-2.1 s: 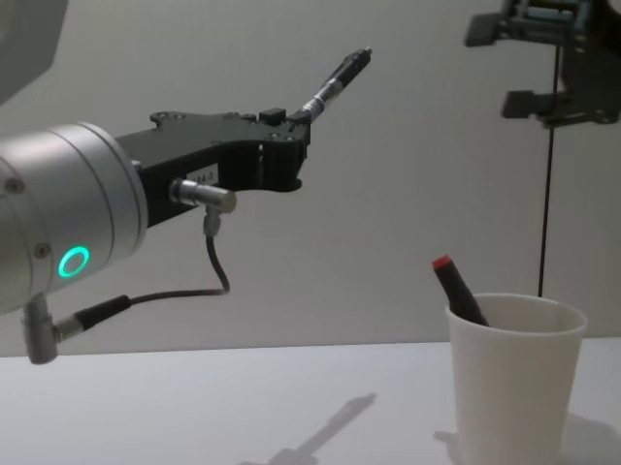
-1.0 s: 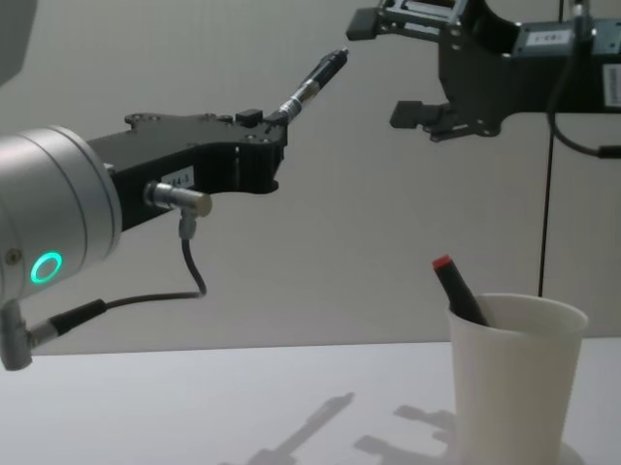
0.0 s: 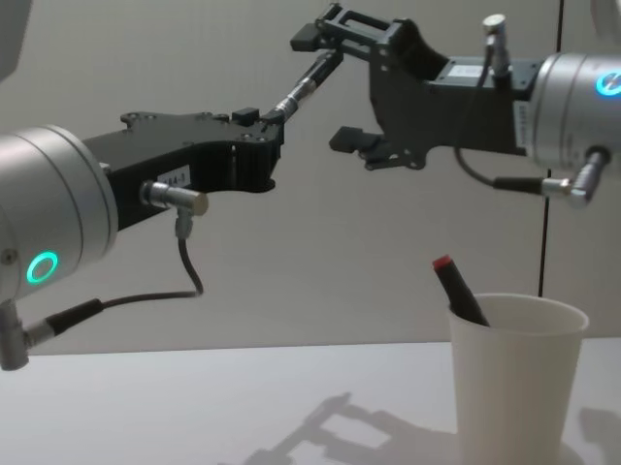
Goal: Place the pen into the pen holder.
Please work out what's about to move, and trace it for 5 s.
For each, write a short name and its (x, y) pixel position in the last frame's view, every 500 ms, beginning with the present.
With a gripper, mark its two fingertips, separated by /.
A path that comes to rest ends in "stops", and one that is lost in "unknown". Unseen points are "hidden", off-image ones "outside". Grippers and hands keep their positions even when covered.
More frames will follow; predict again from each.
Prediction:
black and silver pen: (287, 108) (287, 108) (287, 108) (287, 108) (287, 108) (287, 108) (287, 108) (287, 108) (287, 108) (288, 108) (299, 92)
left gripper: (249, 115)/(275, 120) (249, 115)/(275, 120) (249, 115)/(275, 120) (249, 115)/(275, 120) (249, 115)/(275, 120) (249, 115)/(275, 120) (250, 116)/(275, 120) (250, 117)/(275, 121) (248, 117)/(279, 122) (236, 113)/(296, 124) (217, 109)/(316, 127)
right gripper: (297, 43)/(336, 142) (274, 49)/(313, 150) (256, 44)/(295, 146) (254, 36)/(293, 139) (257, 36)/(296, 139) (256, 51)/(290, 129) (257, 64)/(284, 120) (262, 75)/(279, 112) (266, 83)/(276, 105) (267, 84)/(276, 105) (278, 68)/(287, 90)

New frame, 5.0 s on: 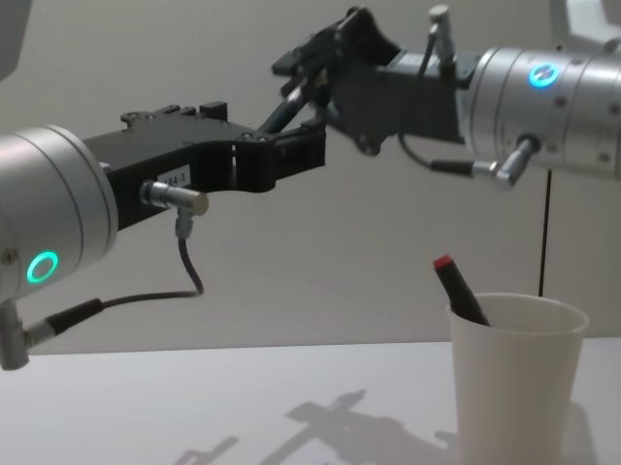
black and silver pen: (299, 92) (389, 13) (459, 8) (521, 23) (570, 70) (612, 111) (619, 146) (615, 163) (599, 166) (573, 167) (549, 168)
right gripper: (278, 68)/(287, 90) (377, 0)/(386, 12) (450, 0)/(460, 4) (506, 14)/(520, 15) (540, 50)/(560, 52) (572, 90)/(598, 94) (585, 142)/(611, 147) (574, 155)/(600, 162) (554, 154)/(579, 162) (527, 156)/(553, 164) (503, 158)/(529, 168)

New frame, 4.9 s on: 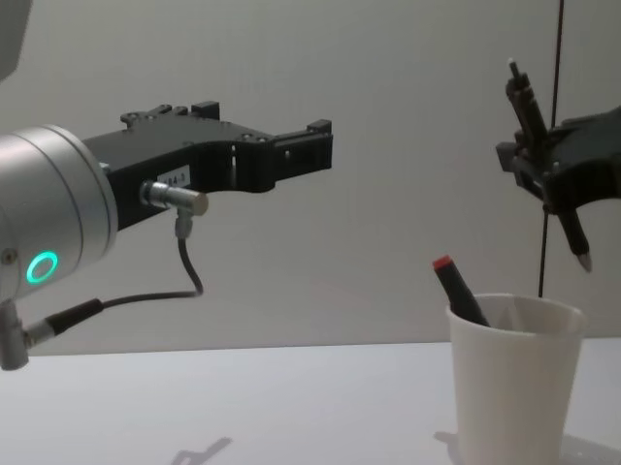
black and silver pen: (549, 165) (553, 182) (546, 157) (536, 158) (518, 206) (499, 257) (491, 294) (483, 332) (479, 347) stops
right gripper: (503, 155)/(529, 165) (506, 171)/(533, 181) (500, 145)/(527, 155) (492, 145)/(518, 153) (477, 171)/(504, 180) (478, 171)/(513, 181) (514, 152)/(558, 162) (549, 133)/(603, 143) outside outside outside

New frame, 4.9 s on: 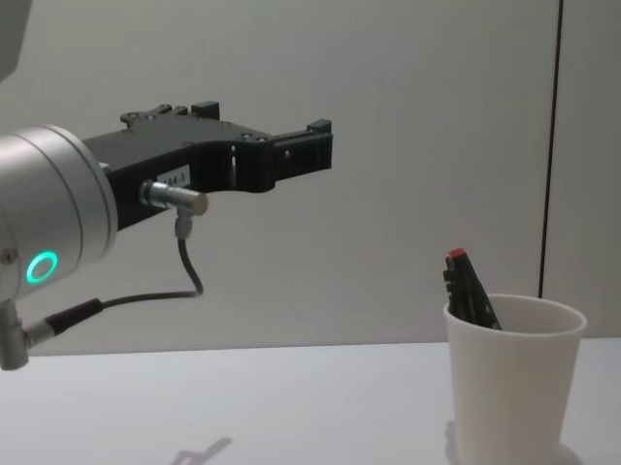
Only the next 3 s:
left gripper: (210, 109)/(323, 129) (214, 151)/(317, 175) (218, 193)/(311, 222) (218, 198)/(309, 227) stops
right gripper: outside outside (586, 212)/(619, 223) (551, 243)/(619, 240) (537, 255)/(619, 247) stops

